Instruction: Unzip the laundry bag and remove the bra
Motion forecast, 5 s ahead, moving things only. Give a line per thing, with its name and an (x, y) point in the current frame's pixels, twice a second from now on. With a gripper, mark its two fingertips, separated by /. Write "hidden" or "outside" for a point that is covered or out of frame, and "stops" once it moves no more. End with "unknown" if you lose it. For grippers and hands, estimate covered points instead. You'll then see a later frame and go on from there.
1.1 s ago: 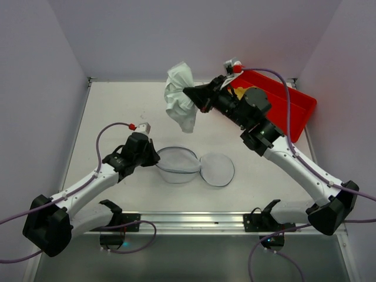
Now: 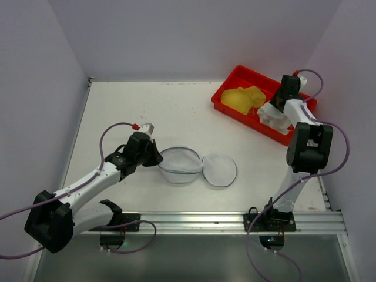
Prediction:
round white mesh laundry bag: (197, 167) (196, 167) (195, 167) (193, 165) (192, 157) (185, 159) (184, 162) (176, 163) (164, 162) stops
robot's left gripper: (162, 158)/(162, 158) (162, 158)/(162, 158) (158, 156)/(158, 156) (156, 155)/(156, 155) (160, 158)/(160, 158) (171, 160)/(171, 160) (169, 166)/(169, 166) (153, 171)/(165, 167) (146, 167)/(161, 162) (141, 164)/(155, 159) (129, 164)/(141, 158)
robot's right gripper: (276, 101)/(283, 105) (256, 86)/(274, 94) (225, 165)/(241, 171) (222, 170)/(226, 171) (229, 150)/(229, 150) (191, 147)/(191, 147) (167, 158)/(167, 158) (160, 164)/(166, 163) (158, 156)/(164, 154) (162, 154)/(170, 151) (159, 166)/(169, 158)

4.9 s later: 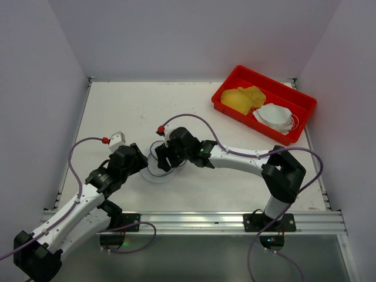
round white mesh laundry bag: (163, 162) (161, 163) (161, 160) (161, 160) (160, 158) (163, 163) (166, 166) (170, 162) (171, 158) stops
robot's left gripper: (133, 164)/(145, 158) (133, 173)/(142, 168) (145, 166)/(146, 165) (146, 166)/(146, 166) (146, 166)/(146, 166) (148, 168)/(148, 168) (146, 168)/(149, 166) (130, 163)/(144, 154) (114, 150)/(132, 139) (97, 144)/(118, 134) (72, 147)/(95, 138)
robot's right gripper: (159, 165)/(169, 157) (160, 163)/(169, 154) (166, 160)/(168, 158) (164, 158)/(164, 158) (153, 164)/(153, 164) (157, 176)/(157, 176) (157, 181)/(157, 181) (154, 179)/(161, 174) (149, 149)/(166, 139) (248, 119)/(271, 121) (290, 148)/(314, 150)

